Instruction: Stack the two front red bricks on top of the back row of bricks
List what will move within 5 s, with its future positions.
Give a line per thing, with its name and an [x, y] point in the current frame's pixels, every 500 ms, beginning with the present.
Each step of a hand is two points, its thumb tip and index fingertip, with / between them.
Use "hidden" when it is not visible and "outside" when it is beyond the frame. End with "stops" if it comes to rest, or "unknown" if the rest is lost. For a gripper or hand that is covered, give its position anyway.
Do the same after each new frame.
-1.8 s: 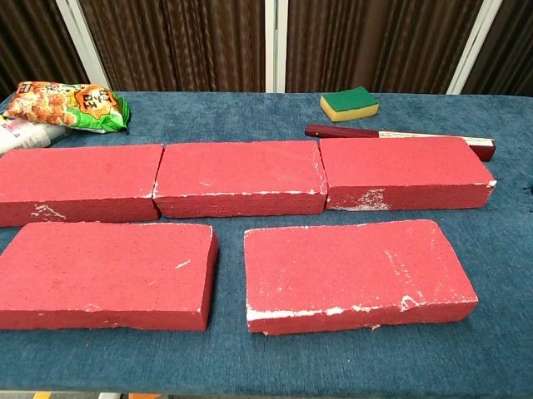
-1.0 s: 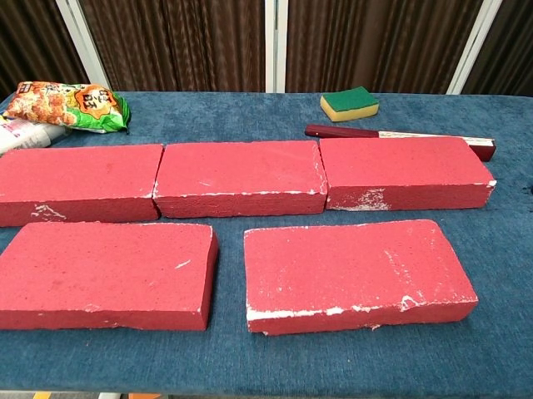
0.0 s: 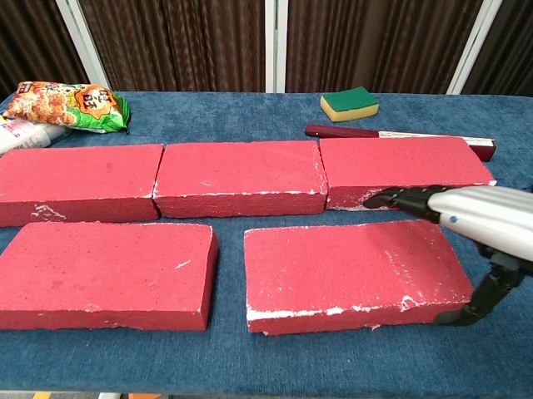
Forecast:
red brick with chipped white edge: [355, 277] [355, 277] [352, 273] [350, 269] [353, 264] [351, 220] [326, 132] [309, 128] [308, 147] [305, 152] [304, 155]
right robot hand: [436, 319]/[363, 204] [383, 325]/[318, 217] [374, 323]/[312, 216] [366, 321]/[307, 214] [364, 312]/[309, 202] [362, 270]/[309, 153] [337, 174]/[290, 68] [317, 161]/[273, 77] [315, 179]/[275, 100] [313, 183]/[274, 107] [311, 185]/[273, 110]

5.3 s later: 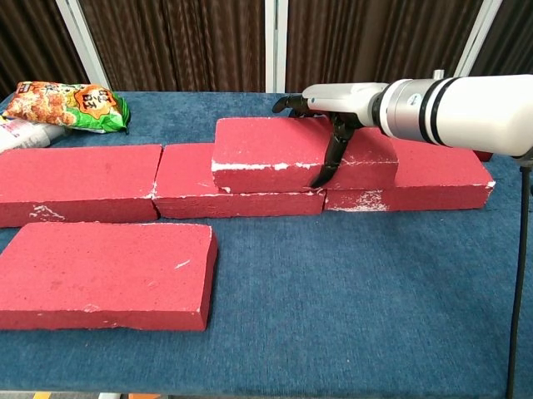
red brick with small white scratch: [102, 276] [102, 276] [102, 276] [102, 276] [102, 276] [102, 276] [102, 276] [104, 276] [77, 230] [53, 171] [75, 151]
right robot hand: [311, 185]/[273, 111] [314, 185]/[274, 110] [351, 123]/[314, 22] [417, 77]/[388, 0] [457, 63]/[434, 0] [469, 64]/[448, 0] [471, 69]/[451, 0] [476, 69]/[455, 0] [489, 66]/[468, 0] [507, 60]/[487, 0] [519, 52]/[500, 0]
left robot hand: outside outside outside [16, 320]/[94, 191] [61, 323]/[132, 203] [92, 326]/[152, 216] [93, 326]/[148, 219] [96, 323]/[148, 216] [61, 277]/[115, 166] [31, 213]/[84, 110] [59, 182]/[107, 101]

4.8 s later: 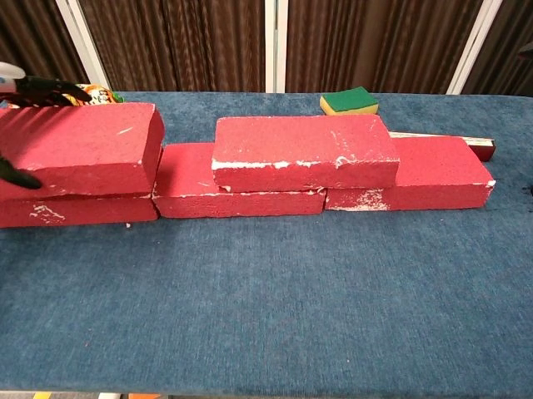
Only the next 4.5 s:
red brick with small white scratch: [62, 152] [94, 150] [107, 158] [113, 158] [116, 155] [117, 158] stops
left robot hand: [41, 185]/[91, 99] [87, 178]/[131, 103] [104, 184]/[143, 113] [113, 184]/[150, 113] [116, 181]/[152, 110] [118, 184]/[154, 113] [121, 185]/[156, 114] [123, 186]/[157, 115] [123, 187]/[160, 118] [122, 189]/[162, 118]

